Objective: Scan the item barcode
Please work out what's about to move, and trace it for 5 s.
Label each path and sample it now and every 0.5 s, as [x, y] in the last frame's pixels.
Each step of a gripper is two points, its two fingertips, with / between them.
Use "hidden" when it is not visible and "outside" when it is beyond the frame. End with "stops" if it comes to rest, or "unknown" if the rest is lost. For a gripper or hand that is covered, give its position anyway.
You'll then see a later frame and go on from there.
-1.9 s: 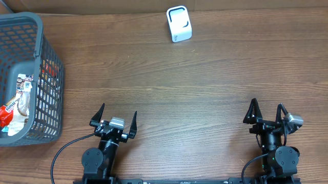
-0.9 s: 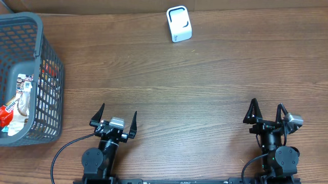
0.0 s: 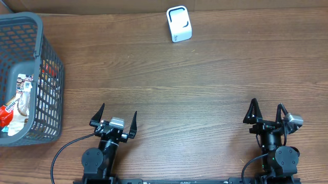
robot's left gripper: [107, 104]/[134, 112] [107, 104]/[134, 112] [107, 104]/[134, 112] [107, 104]/[134, 112] [105, 105]/[133, 111] [98, 98]/[128, 104] [93, 68]/[125, 74] [72, 41]/[108, 45] outside outside/[11, 69] outside/[19, 86]
robot's right gripper: [253, 100]/[278, 104] [253, 100]/[278, 104] [253, 100]/[278, 104] [253, 100]/[278, 104] [253, 100]/[278, 104] [252, 99]/[277, 103] [245, 101]/[271, 99] [239, 84]/[266, 83] [230, 80]/[255, 81] [230, 85]/[255, 85] [230, 87]/[255, 86]

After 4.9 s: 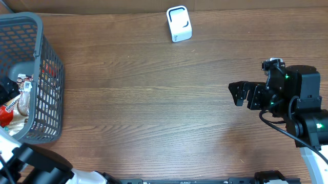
cream and brown snack pouch: [25, 102] [25, 102] [25, 102] [25, 102] [22, 98] [15, 88] [30, 74] [78, 55] [144, 71] [178, 101] [182, 116]
robot's left gripper: outside/[16, 85] [5, 97]/[29, 87] [18, 96]/[35, 88] [32, 92]/[47, 85] [44, 94]/[55, 90] [41, 87]/[42, 86] outside [64, 24]/[64, 24] [171, 58]/[172, 58] [186, 93]/[194, 93] [167, 94]/[186, 92]
robot's right gripper: [230, 86]/[255, 86] [230, 90]/[255, 90] [230, 90]/[256, 90] [230, 89]/[256, 89] [230, 89]/[255, 88] [230, 89]/[256, 88] [230, 89]/[255, 88] [229, 88]/[255, 88] [226, 89]/[251, 90] stops

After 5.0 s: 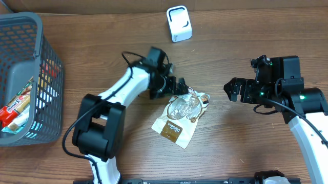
white tube with gold cap: [33, 108] [33, 108] [33, 108] [33, 108] [33, 108] [33, 108] [34, 108] [41, 107] [43, 106] stops
robot's left gripper: [167, 94]/[186, 92] [107, 35]/[133, 30] outside/[26, 46] outside/[18, 74] [9, 81]/[34, 71] [11, 87]/[38, 84] [22, 92]/[45, 92] [36, 91]/[36, 91] [32, 92]/[38, 91] [13, 97]/[39, 92] [19, 92]/[38, 88]

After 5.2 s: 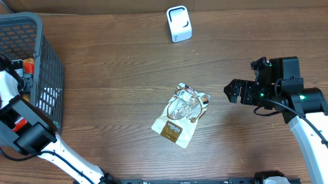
orange spaghetti packet: [25, 95] [25, 94] [15, 71] [32, 60] [113, 72] [145, 98] stops
robot's left gripper: [28, 89]/[30, 89] [32, 89]/[33, 88] [0, 55]/[2, 54] [34, 35]/[35, 35] [124, 68]/[125, 68] [136, 83]/[154, 83] [106, 43]/[132, 39] outside/[16, 60] [14, 109]/[27, 88] [34, 115]/[49, 98] [45, 112]/[59, 100]

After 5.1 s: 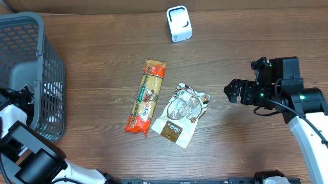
white tube with gold cap: [47, 104] [41, 102] [5, 65] [108, 37] [166, 80] [166, 94] stops
robot's left gripper: [49, 109]/[59, 101] [49, 102]/[49, 101] [6, 57]/[6, 57] [112, 35]/[112, 35] [169, 77]/[169, 77] [163, 87]/[176, 86] [101, 28]/[127, 23] outside/[13, 70] [25, 127]/[36, 102] [35, 136]/[45, 113] [39, 139]/[48, 120]

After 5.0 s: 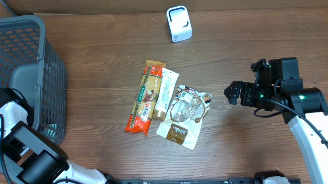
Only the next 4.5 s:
cream and brown snack pouch: [185, 117] [185, 117] [185, 117] [185, 117] [185, 118] [186, 123] stops
small teal packet: [42, 129] [39, 123] [53, 80] [90, 44] [186, 75] [211, 102] [215, 103] [215, 103] [215, 103] [213, 100]
robot's left gripper: [39, 139]/[48, 120] [39, 126]/[39, 126] outside [109, 41]/[109, 41] [193, 80]/[193, 80] [200, 97]/[221, 100] [167, 47]/[192, 44] [125, 25]/[151, 20] [98, 24]/[125, 17] [83, 25]/[110, 16]
robot's right gripper: [225, 93]/[249, 95] [225, 92]/[249, 95] [225, 92]/[249, 95] [225, 92]/[249, 95] [225, 92]/[249, 95] [225, 92]/[249, 95] [221, 96]/[245, 99] [208, 103]/[226, 104] [203, 108]/[218, 103] [207, 116]/[221, 109]

